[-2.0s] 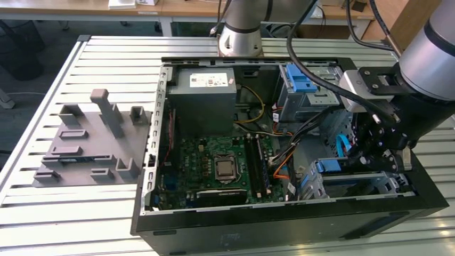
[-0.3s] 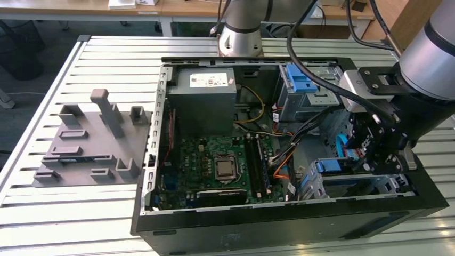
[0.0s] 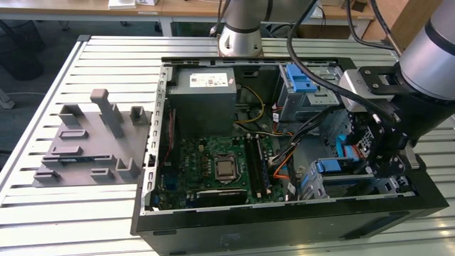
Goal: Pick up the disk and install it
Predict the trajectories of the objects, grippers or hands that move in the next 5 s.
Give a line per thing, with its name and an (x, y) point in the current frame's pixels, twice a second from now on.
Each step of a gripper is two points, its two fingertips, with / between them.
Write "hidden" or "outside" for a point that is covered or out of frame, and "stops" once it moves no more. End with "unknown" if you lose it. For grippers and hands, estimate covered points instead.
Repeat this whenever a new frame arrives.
gripper: (351, 146)/(361, 170) (352, 143)/(363, 170) (352, 143)/(364, 170) (355, 140)/(367, 167) (357, 136)/(369, 164) (353, 136)/(366, 164) (351, 138)/(363, 166) (351, 142)/(360, 163) (353, 148)/(357, 157) (353, 152)/(355, 156) (351, 150)/(353, 153)

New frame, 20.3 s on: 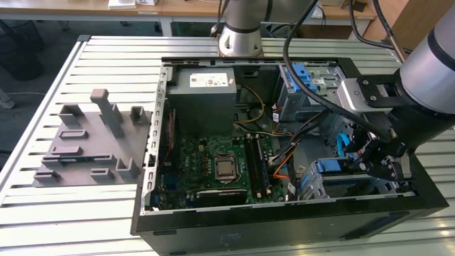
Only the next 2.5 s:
gripper: (351, 152)/(357, 167) (352, 150)/(358, 166) (354, 149)/(359, 164) (356, 150)/(360, 159) (358, 154)/(358, 155) (357, 156)/(357, 156)

